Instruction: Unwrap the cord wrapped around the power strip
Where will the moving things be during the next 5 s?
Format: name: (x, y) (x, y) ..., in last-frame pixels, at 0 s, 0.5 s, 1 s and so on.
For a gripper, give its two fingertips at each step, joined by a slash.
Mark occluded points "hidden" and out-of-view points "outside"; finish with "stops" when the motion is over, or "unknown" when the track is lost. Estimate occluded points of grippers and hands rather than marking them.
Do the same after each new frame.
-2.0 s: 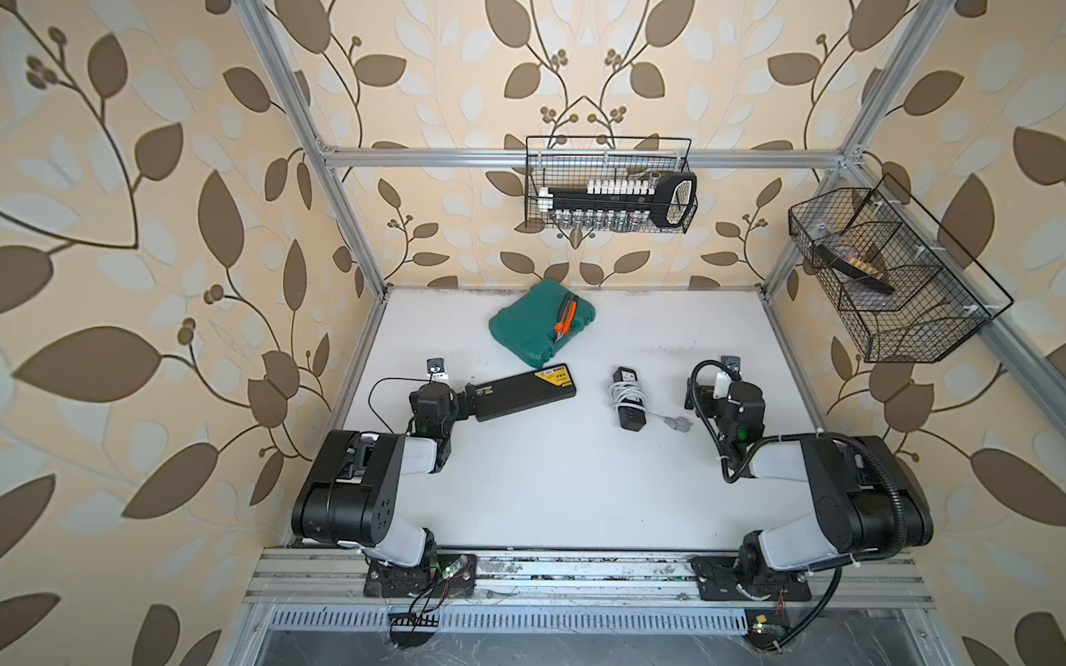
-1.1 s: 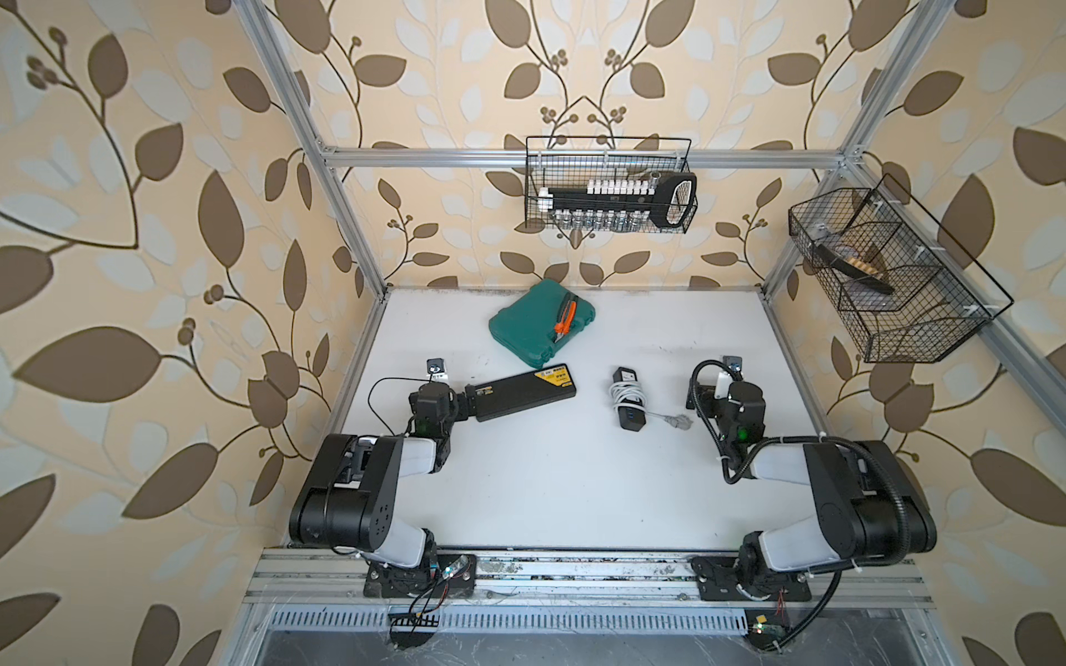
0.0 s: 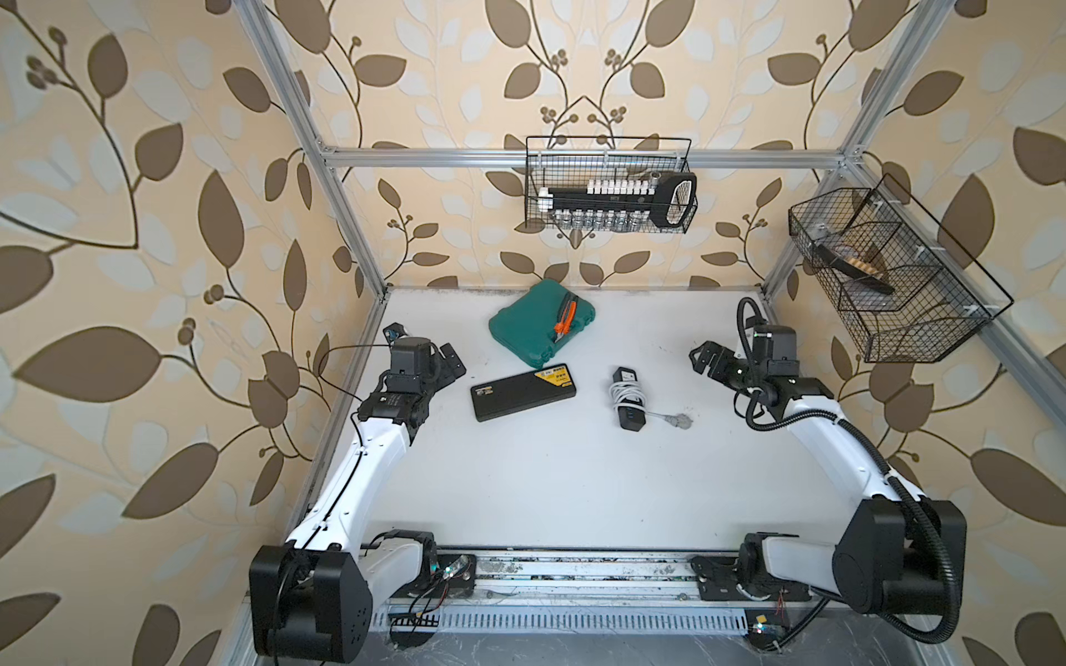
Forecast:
black power strip: (628, 398) (628, 398) (628, 398) (628, 398) (630, 398) (628, 396) (625, 368) (600, 345) (592, 343) (591, 343) (600, 365)
white cord with plug: (635, 400) (635, 400) (635, 400) (635, 400) (635, 398) (633, 396) (617, 373) (601, 356) (591, 355) (588, 355) (595, 371)
robot's left gripper: (414, 376)/(453, 355) (430, 393)/(464, 369) (439, 398)/(473, 377) (439, 395)/(473, 374) (439, 397)/(473, 376) (438, 398)/(472, 377) (456, 386)/(489, 377) (538, 377)/(564, 407) (573, 388)/(588, 419) (584, 396)/(588, 405) (571, 383)/(573, 386)
robot's right gripper: (692, 354)/(727, 371) (633, 411)/(668, 419) (616, 430)/(649, 438) (618, 425)/(643, 432) (618, 421)/(636, 427) (618, 421)/(635, 425) (619, 401)/(634, 396) (606, 388)/(619, 375) (594, 390)/(607, 376) (596, 388)/(611, 375) (614, 403)/(629, 387)

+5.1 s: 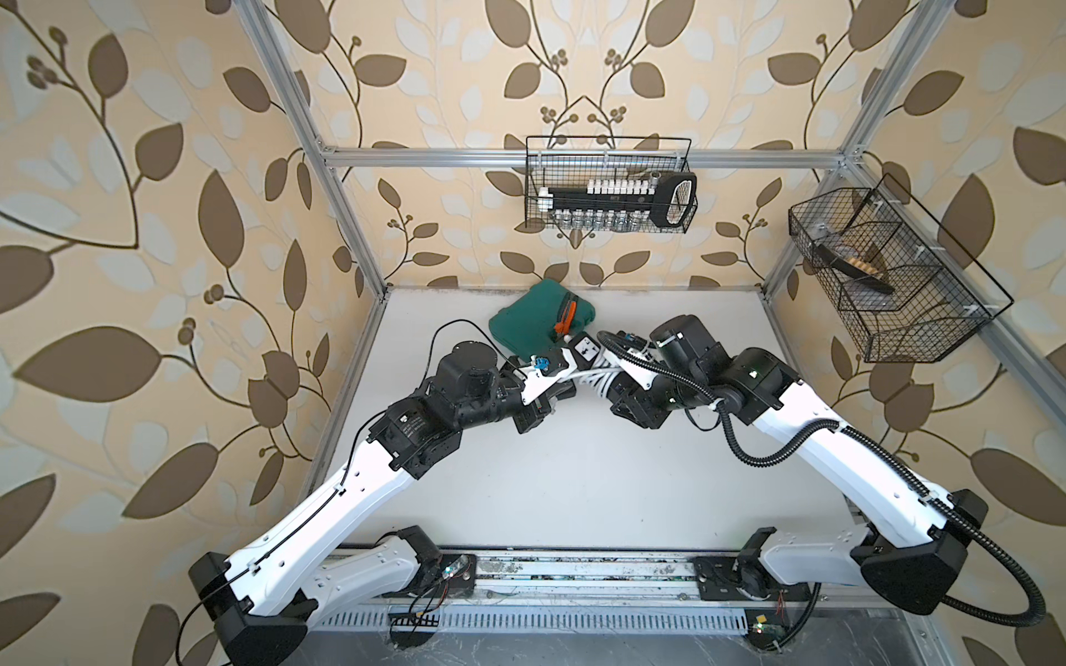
black power strip: (601, 370) (605, 397) (613, 413) (615, 369) (618, 326) (619, 317) (625, 318) (620, 372) (621, 384) (622, 372) (637, 322)
white cord with plug: (596, 375) (599, 390) (605, 396) (614, 371) (622, 345) (612, 337) (614, 342) (604, 377) (596, 378) (594, 374) (596, 359)
robot's left gripper: (567, 380)/(569, 384) (571, 370)/(572, 372) (556, 356)/(558, 359) (540, 378)/(554, 399) (576, 366)/(590, 407) (607, 370)/(617, 395) (606, 386)/(607, 388) (585, 363)/(586, 365) (560, 348)/(561, 350) (554, 351)/(556, 353) (534, 379)/(536, 381)
robot's right gripper: (615, 409)/(629, 393) (629, 443)/(640, 424) (630, 447)/(639, 426) (633, 386)/(647, 363) (630, 365)/(645, 344) (626, 357)/(641, 337) (634, 352)/(651, 334) (637, 413)/(649, 395) (639, 424)/(650, 404) (636, 419)/(645, 398) (649, 367)/(664, 346)

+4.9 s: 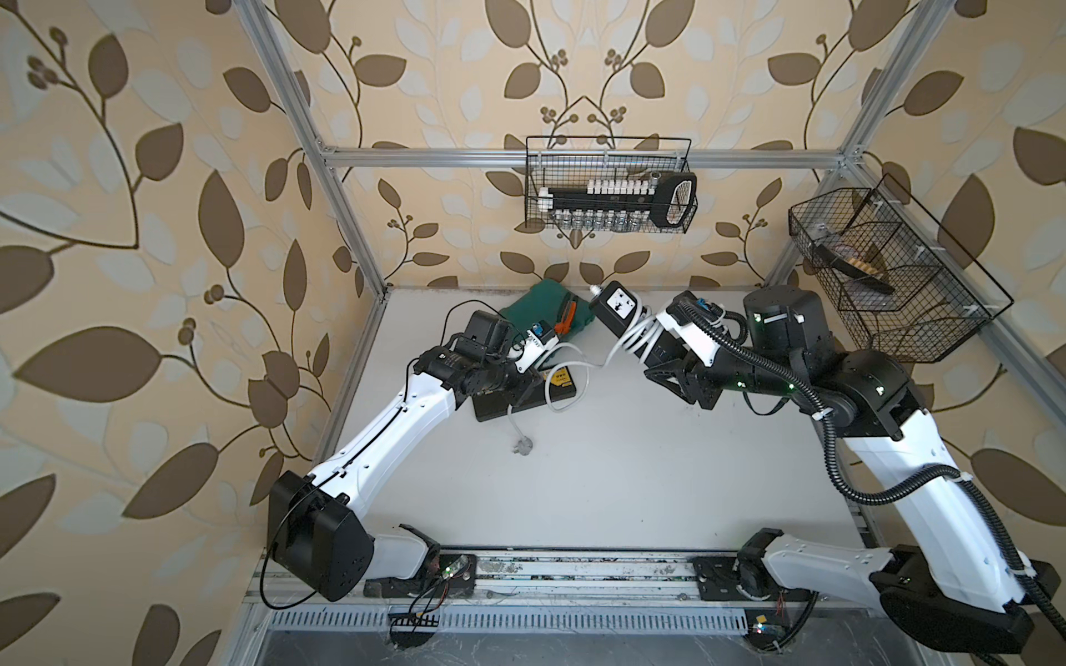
black power strip: (635, 325) (652, 303) (647, 330) (634, 348) (630, 351) (635, 355) (623, 391) (633, 366) (638, 331) (638, 330) (641, 347)
white cord with plug: (598, 361) (583, 345) (577, 373) (573, 390) stops
robot's left gripper: (538, 378)/(540, 380) (469, 380)/(471, 382) (458, 408)/(472, 429) (532, 384)/(551, 417) (574, 388)/(581, 403) (577, 392)/(578, 394) (570, 364)/(571, 366) (560, 385)/(562, 386) (567, 373)/(578, 403) (605, 374)/(609, 390) (606, 382)/(606, 385)
robot's right gripper: (647, 372)/(661, 351) (664, 346)/(683, 327) (655, 383)/(670, 364) (650, 393)/(664, 374) (646, 397)/(659, 378) (648, 396)/(662, 377) (642, 430)/(651, 410) (652, 401)/(663, 379) (651, 374)/(665, 355) (652, 375)/(666, 356) (656, 381)/(671, 362)

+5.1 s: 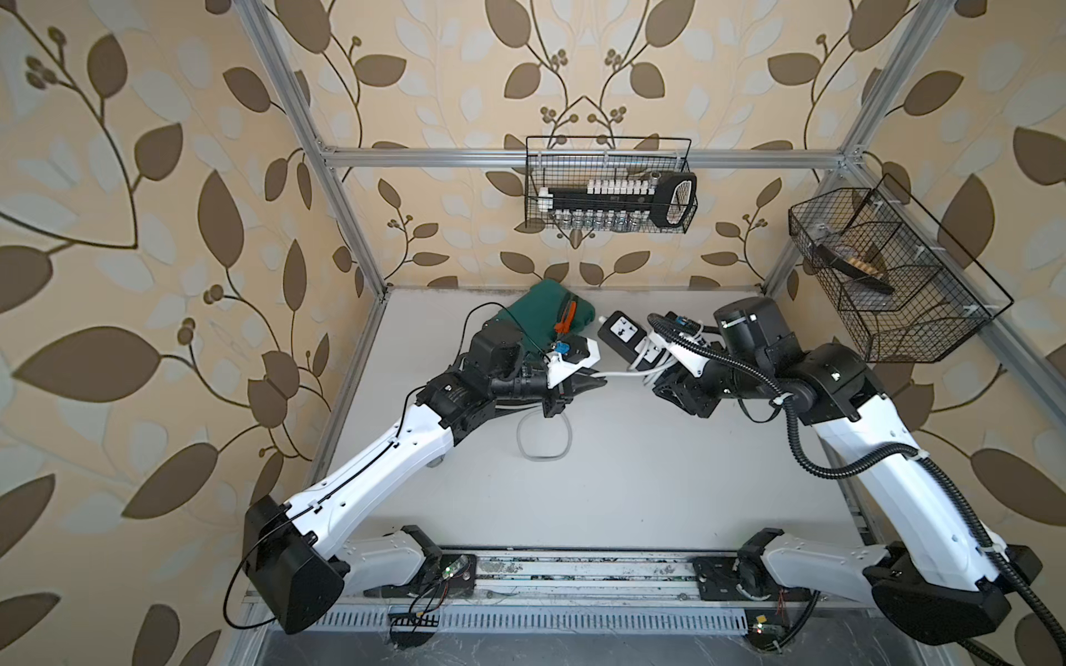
black power strip: (641, 350) (631, 381) (636, 369) (647, 332) (650, 325) (650, 325) (653, 326) (651, 361) (649, 375) (660, 341) (662, 323)
robot's left gripper: (605, 379)/(605, 382) (595, 342)/(596, 344) (583, 340)/(585, 342) (575, 358)/(592, 385) (625, 359)/(633, 396) (630, 359)/(635, 378) (628, 374)/(629, 377) (610, 364)/(610, 367) (597, 327)/(599, 329) (592, 348)/(604, 362) (629, 361)/(638, 401)
robot's right gripper: (656, 390)/(670, 372) (648, 422)/(659, 403) (652, 417)/(660, 395) (662, 375)/(676, 354) (662, 370)/(677, 350) (660, 371)/(676, 351) (666, 365)/(682, 346) (663, 405)/(678, 389) (663, 423)/(675, 404) (670, 391)/(683, 371) (668, 367)/(684, 349)

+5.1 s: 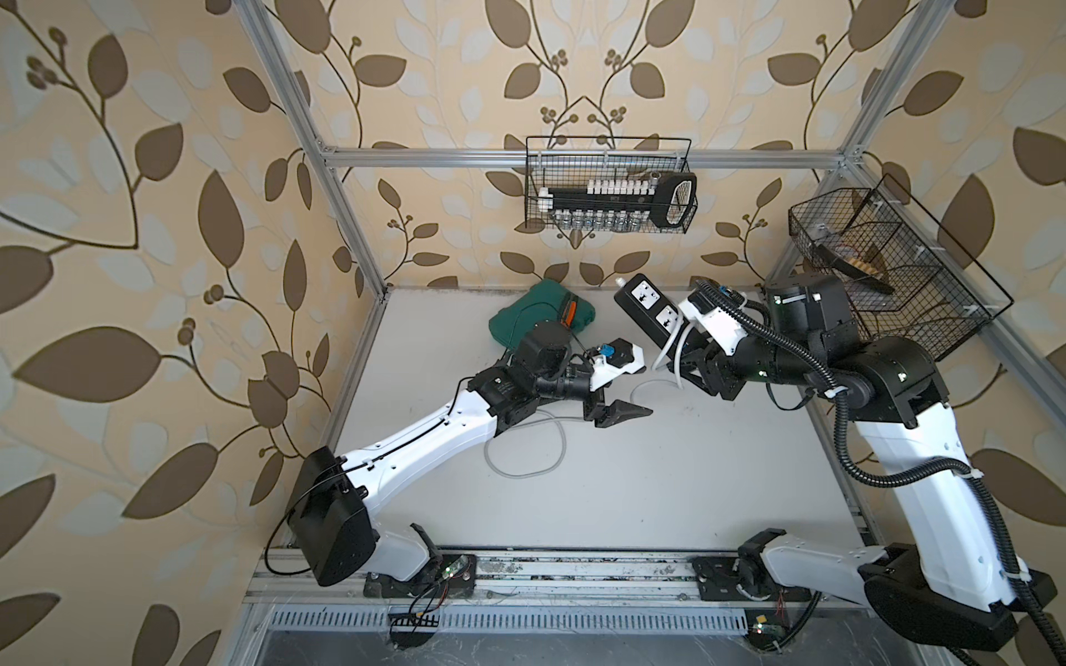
black power strip: (661, 320) (664, 323) (666, 345) (661, 373) (659, 383) (670, 358) (687, 314) (687, 304) (687, 303) (691, 331) (690, 377)
robot's left gripper: (644, 370)/(650, 410) (653, 382)/(654, 387) (637, 381)/(638, 384) (612, 346)/(613, 348) (613, 324)/(615, 325) (608, 346)/(620, 356) (639, 359)/(651, 396) (687, 368)/(700, 395) (697, 374)/(700, 377) (669, 380)/(670, 382) (629, 328)/(631, 330)
robot's right gripper: (670, 365)/(686, 347) (671, 363)/(687, 345) (676, 386)/(693, 370) (673, 417)/(687, 399) (672, 429)/(684, 412) (683, 399)/(697, 378) (688, 355)/(708, 338) (683, 344)/(703, 330) (683, 341)/(703, 328) (693, 375)/(713, 360) (698, 425)/(713, 406)

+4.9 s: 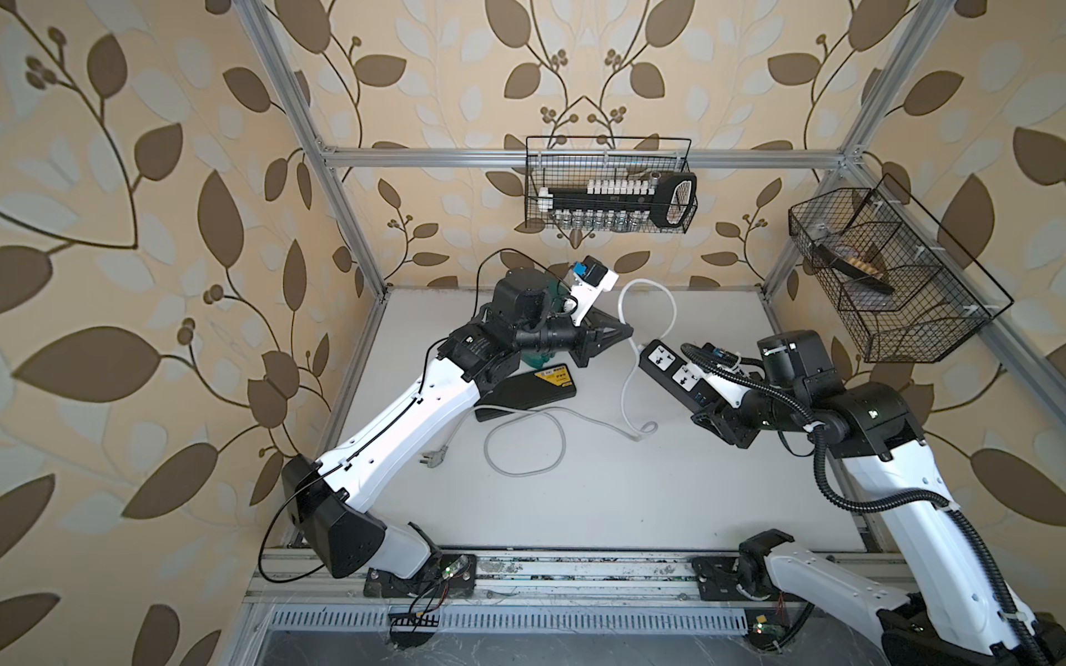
black power strip: (683, 380) (711, 368) (747, 333) (773, 342) (736, 385) (697, 428) (671, 458) (668, 470) stops
white cord with plug: (568, 401) (561, 410) (566, 422) stops
robot's left gripper: (631, 330)/(632, 332) (629, 345)/(630, 346) (644, 366)/(664, 384) (570, 339)/(605, 362) (484, 389)/(525, 378) (478, 390)/(518, 375) (475, 388)/(515, 373) (457, 387)/(498, 370) (437, 380)/(478, 360) (389, 396)/(431, 375) (414, 390)/(455, 381)
robot's right gripper: (694, 419)/(709, 400) (719, 412)/(738, 394) (739, 378)/(765, 367) (772, 373)/(803, 367) (728, 418)/(754, 418) (685, 454)/(708, 460) (659, 484)/(682, 488) (653, 489)/(682, 494) (655, 457)/(701, 468) (711, 390)/(758, 399) (699, 361)/(742, 365)

